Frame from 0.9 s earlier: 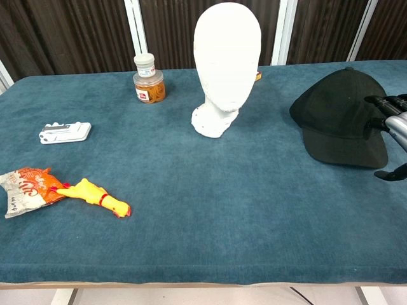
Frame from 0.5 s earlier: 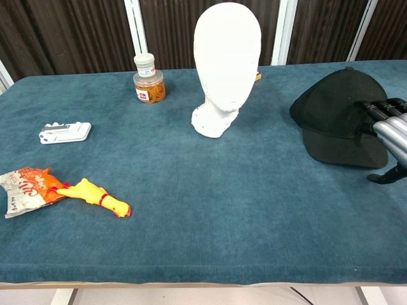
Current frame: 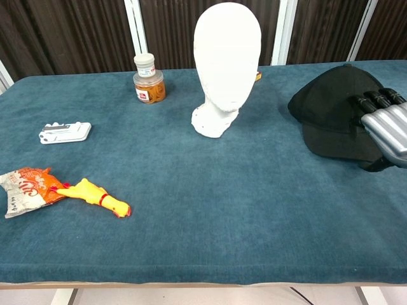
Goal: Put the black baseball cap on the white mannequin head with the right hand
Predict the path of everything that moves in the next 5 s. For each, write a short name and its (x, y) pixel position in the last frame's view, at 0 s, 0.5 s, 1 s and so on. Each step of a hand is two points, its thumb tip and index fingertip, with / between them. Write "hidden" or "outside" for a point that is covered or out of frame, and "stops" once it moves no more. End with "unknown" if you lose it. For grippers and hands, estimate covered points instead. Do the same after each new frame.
black baseball cap: (339, 112) (333, 91) (327, 80) (323, 78) (321, 77) (330, 72) (347, 30) (302, 3) (241, 2) (225, 15) (229, 37)
right robot hand: (359, 165)/(354, 138) (356, 126)/(355, 105) (350, 97)/(354, 79) (346, 87)/(350, 71) (344, 85)/(345, 74) (354, 69)/(356, 60) outside outside outside (261, 30)/(258, 20) (264, 55)/(262, 46)

